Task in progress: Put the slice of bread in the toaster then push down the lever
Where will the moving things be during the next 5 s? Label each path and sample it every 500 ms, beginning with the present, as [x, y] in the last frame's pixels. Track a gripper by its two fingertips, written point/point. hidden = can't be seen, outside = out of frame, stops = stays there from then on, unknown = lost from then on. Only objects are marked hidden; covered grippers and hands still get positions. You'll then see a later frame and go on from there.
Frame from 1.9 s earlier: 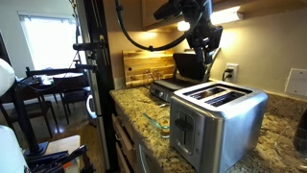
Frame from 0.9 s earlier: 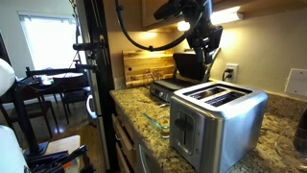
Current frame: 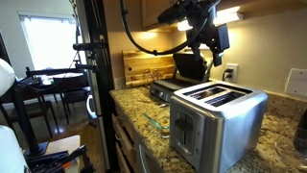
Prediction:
gripper: [218, 65]/[199, 61] [228, 66]/[208, 60] [239, 62]/[216, 57] [239, 59]/[215, 55] [233, 60]/[209, 56] [223, 60]/[200, 56] [208, 64]/[188, 60] [201, 67]/[182, 63] [200, 72]/[181, 67] [201, 74]/[181, 70] [196, 81]/[185, 77]

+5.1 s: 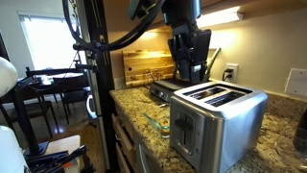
gripper: [195, 82]/[186, 78] [193, 84]/[193, 84] [196, 86]/[196, 86] [191, 90]/[190, 89] [189, 91]/[188, 90] [188, 91]/[187, 91] [187, 93]/[186, 93] [182, 96]/[182, 96] [175, 100]/[175, 99] stops

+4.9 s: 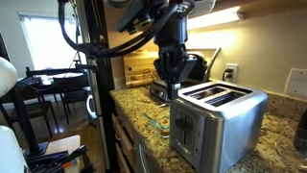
black toaster lever: [183, 125] [183, 125] [183, 125] [183, 125] [183, 125] [183, 125] [183, 125] [188, 125] [190, 124] stops
gripper: [174, 99]/[173, 99] [172, 101]/[172, 101] [171, 105]/[171, 105] [172, 108]/[171, 108] [173, 110]/[172, 110] [174, 109]/[174, 109] [176, 108]/[176, 107] [180, 108]/[179, 108] [190, 102]/[190, 102] [190, 101]/[189, 101] [192, 100]/[191, 99]

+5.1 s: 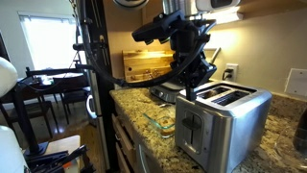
gripper: [192, 100]/[191, 100] [191, 103]/[191, 102] [189, 103]/[189, 103] [189, 105]/[188, 105] [188, 109]/[188, 109] [188, 112]/[188, 112] [189, 113]/[188, 113] [189, 113]/[188, 113] [188, 114]/[188, 114] [188, 118]/[187, 118] [189, 118]/[189, 117]

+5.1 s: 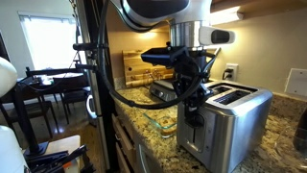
gripper: [190, 117]/[189, 117] [189, 118]/[189, 118] [191, 116]/[191, 116] [193, 109]/[192, 109] [186, 114]/[186, 114] [185, 115]/[185, 115] [184, 116]/[184, 115] [185, 119]/[184, 118] [186, 121]/[186, 121] [189, 122]/[188, 121] [191, 123]/[190, 122]

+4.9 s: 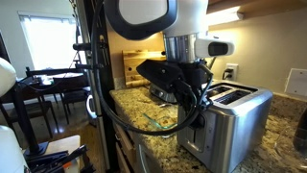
stainless steel toaster: [224, 124] [224, 124] [224, 124] [228, 122] [232, 120] [233, 120] stops
black toaster lever: [194, 125] [194, 128] [194, 132] [200, 135] [205, 135] [207, 134] [208, 133] stops
gripper: [191, 122]/[190, 122] [191, 124]/[190, 123] [191, 127]/[190, 127] [195, 132]/[195, 132] [201, 132]/[200, 131] [205, 130]/[204, 129] [205, 130]/[205, 129] [206, 128]/[206, 128] [208, 127]/[207, 127] [204, 126]/[203, 126] [201, 124]/[201, 124]

